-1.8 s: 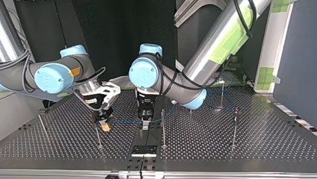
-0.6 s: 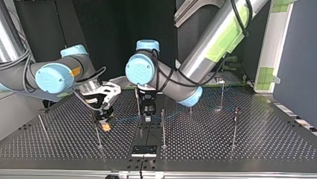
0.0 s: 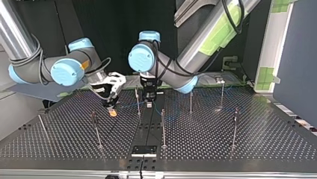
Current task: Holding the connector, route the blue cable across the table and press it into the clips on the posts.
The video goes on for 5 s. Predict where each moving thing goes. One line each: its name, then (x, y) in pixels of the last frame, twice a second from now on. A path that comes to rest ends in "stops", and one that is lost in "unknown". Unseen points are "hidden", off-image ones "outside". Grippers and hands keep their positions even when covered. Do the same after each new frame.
blue cable with connector: (183, 108) (183, 104) (184, 104) (185, 103) (185, 103) (185, 103) (185, 103) (181, 101) (177, 98) stops
robot's left gripper: (149, 106) (152, 99) (153, 89) (154, 80) (149, 83) (149, 91) (149, 93) (151, 96) (150, 105) (150, 101) (149, 93)
robot's right gripper: (116, 109) (117, 97) (118, 87) (120, 85) (119, 84) (115, 87) (114, 87) (112, 91) (108, 95) stops

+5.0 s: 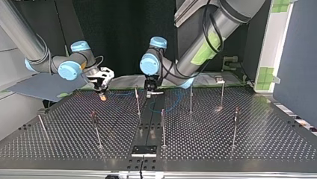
blue cable with connector: (176, 99) (174, 98) (171, 97) (170, 96) (170, 96) (170, 96) (170, 96) (170, 96) (169, 96) (168, 96) (165, 97)
robot's left gripper: (149, 93) (142, 83) (129, 79) (121, 72) (122, 75) (123, 85) (116, 96) (117, 94) (119, 92) (119, 94) (114, 101)
robot's right gripper: (106, 95) (106, 93) (96, 97) (93, 97) (95, 97) (95, 97) (95, 97) (95, 97) (95, 97) (90, 102) (82, 108)

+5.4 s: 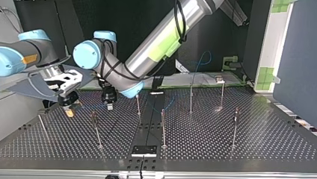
blue cable with connector: (161, 97) (159, 98) (157, 99) (157, 102) stops
robot's left gripper: (110, 109) (110, 111) (109, 116) (116, 128) (118, 127) (118, 123) (112, 113) (108, 113) (108, 114) (94, 94) (82, 70)
robot's right gripper: (75, 109) (73, 111) (71, 113) (68, 117) (64, 118) (63, 118) (63, 118) (64, 118) (65, 118) (66, 118) (68, 117)

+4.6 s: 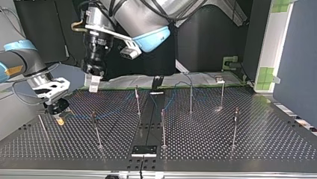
robot's left gripper: (92, 88) (85, 69) (101, 67) (109, 60) (120, 55) (135, 53) (146, 47) (156, 40) (163, 35) stops

